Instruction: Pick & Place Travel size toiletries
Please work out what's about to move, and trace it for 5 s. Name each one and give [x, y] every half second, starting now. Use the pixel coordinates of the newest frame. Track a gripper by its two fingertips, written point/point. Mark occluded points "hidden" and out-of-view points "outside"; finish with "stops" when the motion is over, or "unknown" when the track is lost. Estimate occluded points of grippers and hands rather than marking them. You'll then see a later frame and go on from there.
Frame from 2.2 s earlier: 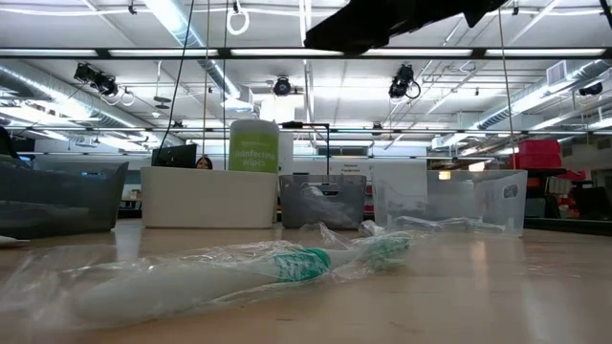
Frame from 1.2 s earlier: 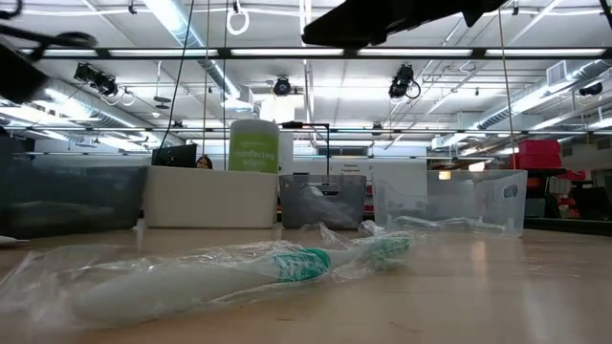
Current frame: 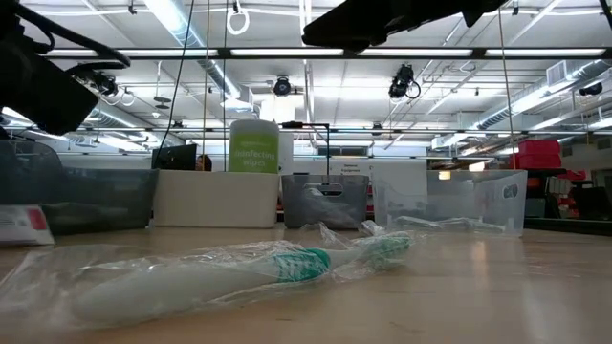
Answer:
plastic-wrapped toothbrush: [225, 277] [225, 277] [225, 277] [225, 277] [225, 277] [225, 277] [225, 277] [225, 277] [232, 267] [258, 209] [309, 133]
white and red toiletry packet: [15, 226] [24, 218] [38, 192] [73, 92] hidden hidden hidden hidden hidden hidden hidden
robot's left gripper: outside outside [5, 187]/[5, 185] [66, 91]/[68, 92] [25, 169]/[24, 174] [106, 149]/[102, 153] [226, 96]/[222, 86] [253, 82]/[250, 73] stops
robot's right gripper: [305, 33]/[304, 39] [305, 32]/[303, 38] [305, 33]/[304, 39] [305, 33]/[304, 39] [308, 41]/[307, 48] [304, 74]/[302, 82] [302, 109]/[299, 119] [377, 180]/[355, 196] [379, 256]/[351, 257] [367, 268]/[357, 266] [337, 86]/[342, 83]

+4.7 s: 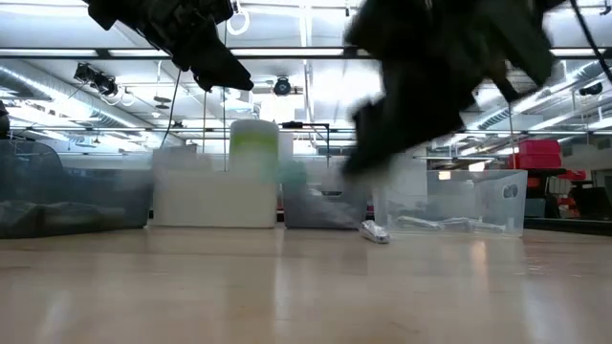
plastic-wrapped toothbrush: [273, 174] [333, 105] [331, 189] [329, 196] stops
small clear-wrapped toiletry: [375, 231] [375, 231] [375, 231] [375, 231] [375, 231] [375, 231] [377, 223] [387, 182] [397, 140] [417, 122] [442, 200]
robot's left gripper: [252, 86]/[249, 77] [255, 82]/[252, 73] [255, 83]/[253, 74] [254, 84]/[252, 75] [255, 83]/[252, 75] [265, 66]/[264, 56] [267, 62]/[267, 51] stops
robot's right gripper: [351, 189]/[343, 191] [341, 105]/[348, 105] [325, 179]/[333, 181] [321, 170]/[337, 174] [314, 155]/[325, 161] [333, 143]/[345, 158] [368, 209]/[384, 213] [362, 238]/[374, 239] [350, 194]/[353, 195] [410, 122]/[413, 122] [442, 199]/[450, 198]

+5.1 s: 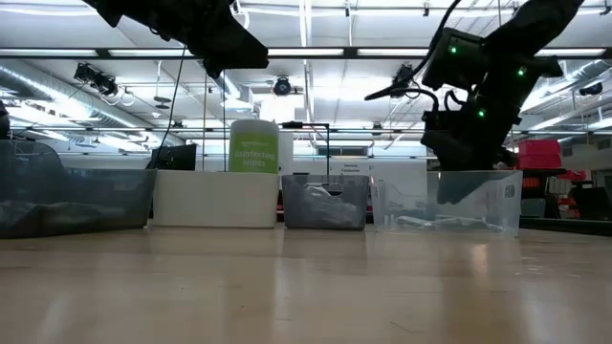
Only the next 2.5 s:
robot's left gripper: [267, 63]/[267, 53] [259, 78]/[261, 73] [178, 43]/[176, 35] [150, 47]/[145, 38] [161, 74]/[157, 67] [164, 86]/[161, 79]
robot's right gripper: [441, 202]/[451, 202] [383, 120]/[387, 126] [427, 55]/[423, 61] [472, 29]/[465, 36] [492, 53]/[485, 57] [489, 64]/[483, 68]

